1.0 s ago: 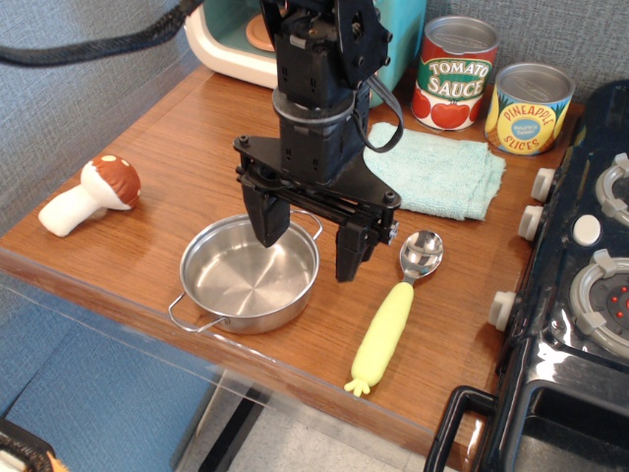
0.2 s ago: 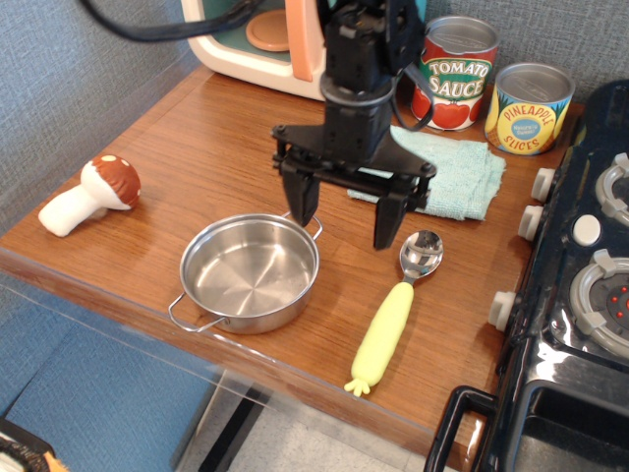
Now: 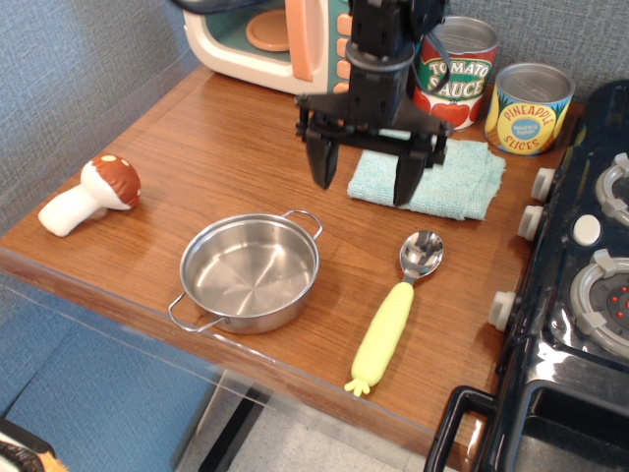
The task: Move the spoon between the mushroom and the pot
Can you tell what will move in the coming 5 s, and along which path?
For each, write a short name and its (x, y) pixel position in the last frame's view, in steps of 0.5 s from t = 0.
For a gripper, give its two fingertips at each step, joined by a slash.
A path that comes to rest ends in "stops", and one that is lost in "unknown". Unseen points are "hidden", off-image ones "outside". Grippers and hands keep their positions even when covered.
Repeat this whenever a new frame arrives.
spoon with yellow-green handle: (395, 310) (395, 310) (395, 310) (395, 310) (395, 310) (389, 290) (366, 179) (258, 150) (204, 152) (204, 179) (204, 185)
black robot gripper: (322, 188)/(400, 206) (322, 185)/(396, 198) (321, 204)/(397, 215) (344, 282)/(421, 310) (352, 325)/(406, 350) (356, 313)/(395, 330) (328, 194)/(368, 206) (231, 166)/(263, 178) (174, 168)/(200, 181) (174, 193)/(201, 206) (158, 173)/(199, 195)

